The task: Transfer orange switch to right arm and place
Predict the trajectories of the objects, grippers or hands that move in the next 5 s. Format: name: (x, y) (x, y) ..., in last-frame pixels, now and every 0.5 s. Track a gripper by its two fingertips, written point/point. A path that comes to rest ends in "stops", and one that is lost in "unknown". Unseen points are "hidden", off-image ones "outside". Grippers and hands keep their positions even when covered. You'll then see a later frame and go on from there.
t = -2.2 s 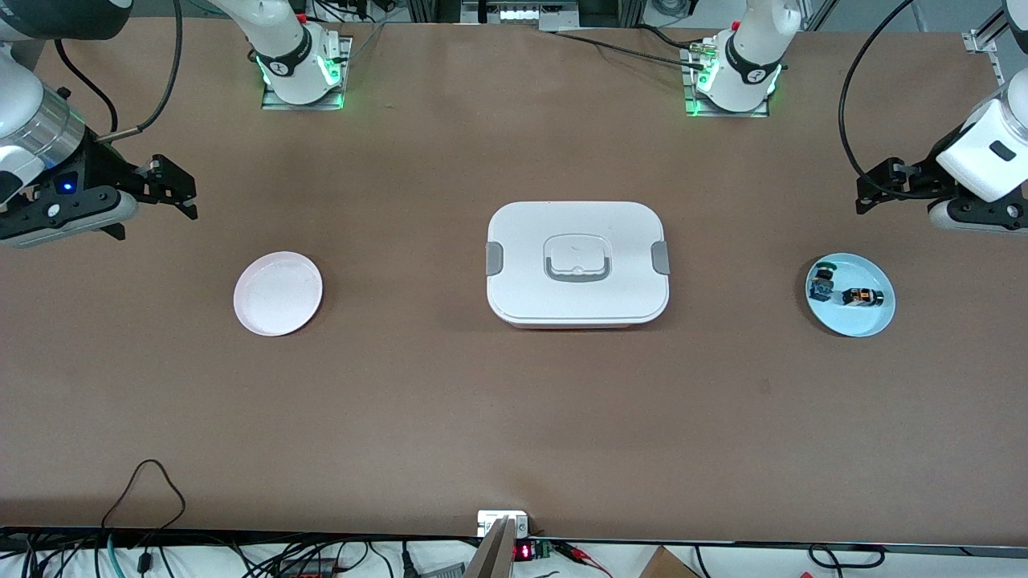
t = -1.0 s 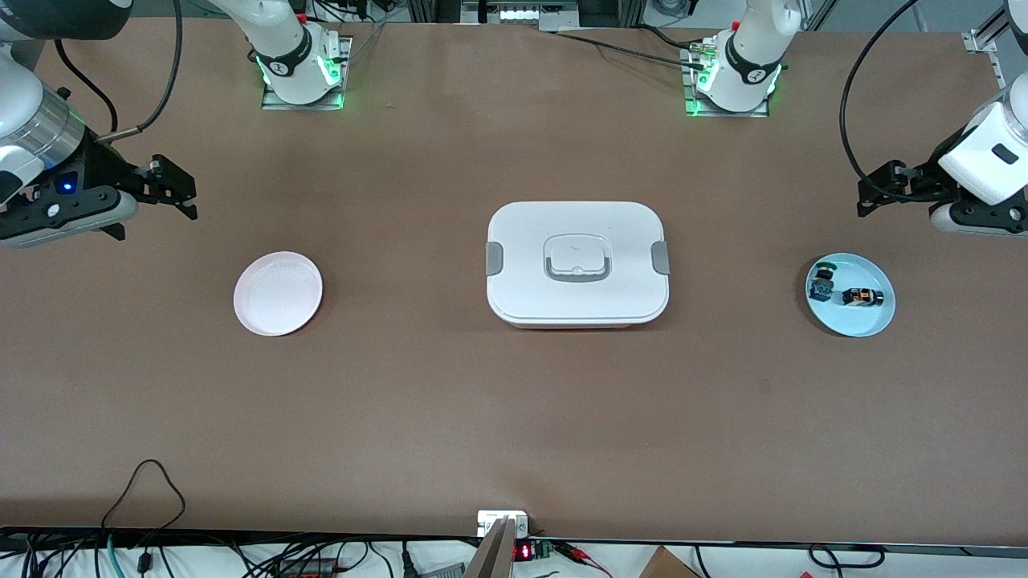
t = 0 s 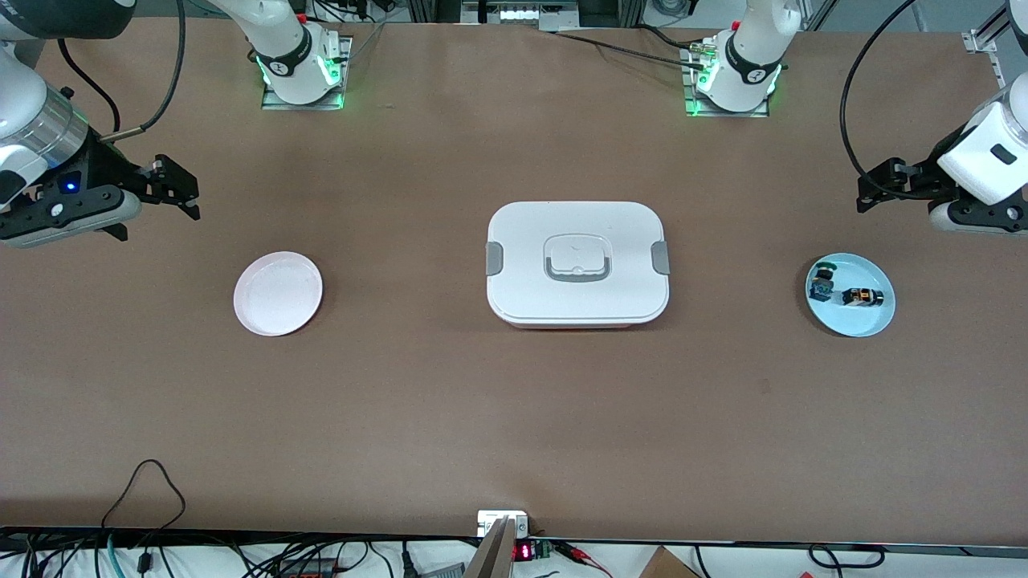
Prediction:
robot's left gripper: (860, 207)/(926, 212) (858, 208)/(923, 213) (856, 220)/(914, 221) (871, 254)/(923, 249) (880, 277)/(929, 273) (858, 291)/(903, 289) (857, 294)/(900, 292) (850, 298)/(892, 297) stops

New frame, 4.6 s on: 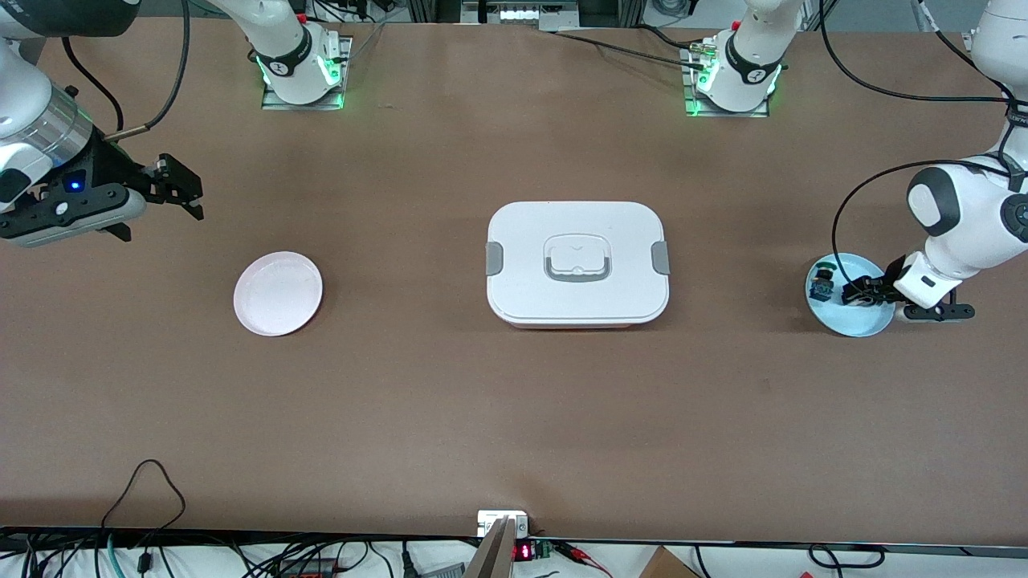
orange and black switch: (863, 297) (863, 297) (863, 297) (861, 296) (861, 293) (876, 290) (846, 282) (752, 272) (662, 294) (606, 281) (559, 257)
robot's left gripper: (846, 302)/(886, 301) (846, 302)/(887, 301) (846, 301)/(886, 301) (843, 301)/(883, 300) (845, 299)/(875, 298) (862, 294)/(894, 295) (837, 284)/(871, 293) (735, 263)/(764, 284) (643, 284)/(661, 320) (601, 275)/(609, 317) (552, 245)/(554, 290)
robot's right gripper: (131, 235)/(197, 216) (131, 235)/(197, 216) (131, 235)/(197, 216) (131, 235)/(197, 216) (131, 235)/(197, 216) (131, 235)/(197, 216) (131, 235)/(197, 216) (132, 236)/(198, 217) (144, 257)/(209, 238) (203, 241)/(261, 215) (330, 227)/(362, 195)

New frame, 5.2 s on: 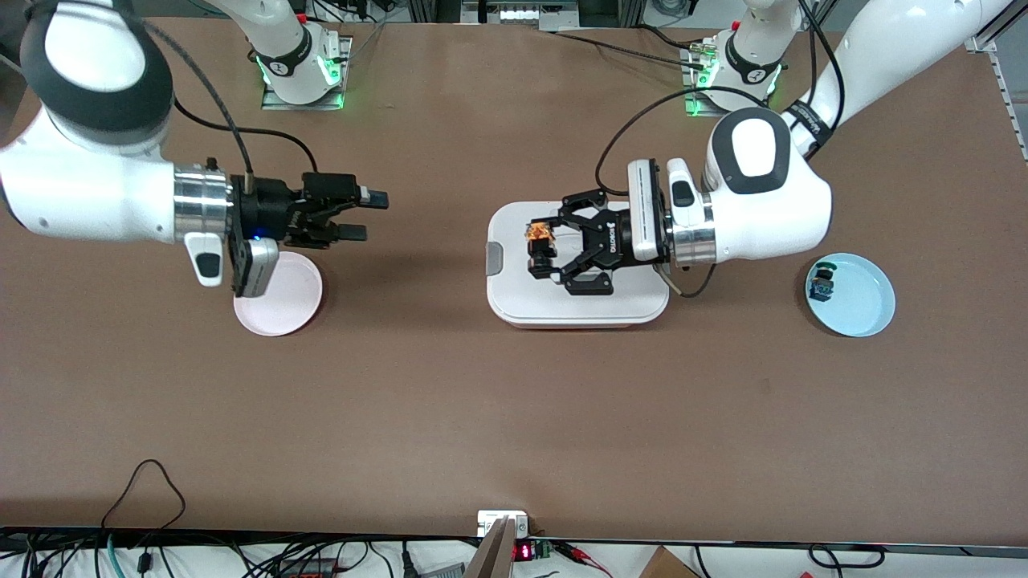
orange and black switch: (540, 247) (524, 238) (524, 238) (524, 238) (524, 238) (524, 238) (524, 238) (518, 241) (504, 249) (489, 258) (411, 267)
robot's right gripper: (366, 233)/(386, 202) (418, 259)/(415, 228) (456, 253)/(439, 225) (500, 248)/(488, 219) (517, 245)/(508, 217) (524, 244)/(518, 219) (532, 241)/(529, 223) (534, 240)/(532, 229) (533, 241)/(531, 230) (505, 259)/(502, 248) (423, 267)/(418, 255)

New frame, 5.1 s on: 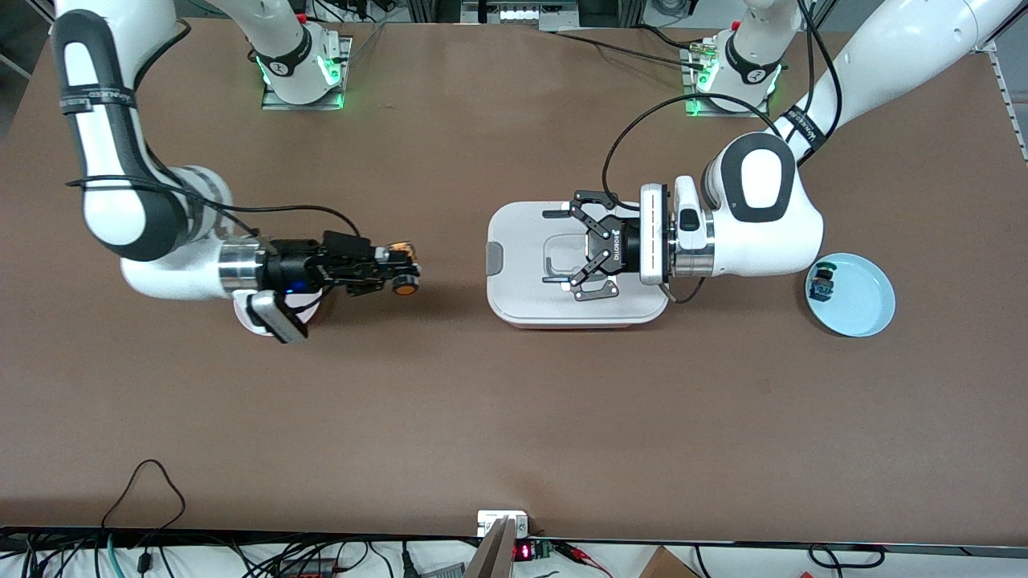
orange and black switch: (402, 268) (317, 282) (242, 276) (224, 261) (235, 251) (250, 261) (266, 273) (280, 283) (284, 290) stops
robot's left gripper: (542, 218)/(542, 278) (550, 215)/(547, 274) (635, 210)/(630, 267) (704, 197)/(718, 249) (763, 194)/(801, 239) (802, 211)/(868, 234) (838, 219)/(908, 225) (851, 220)/(920, 222) stops
robot's right gripper: (413, 270)/(409, 258) (318, 285)/(323, 275) (236, 277)/(250, 269) (214, 261)/(232, 258) (225, 250)/(243, 247) (240, 259)/(257, 257) (257, 277)/(273, 275) (270, 288)/(285, 286) (275, 295)/(290, 293) (264, 296)/(292, 293) (211, 285)/(259, 275)

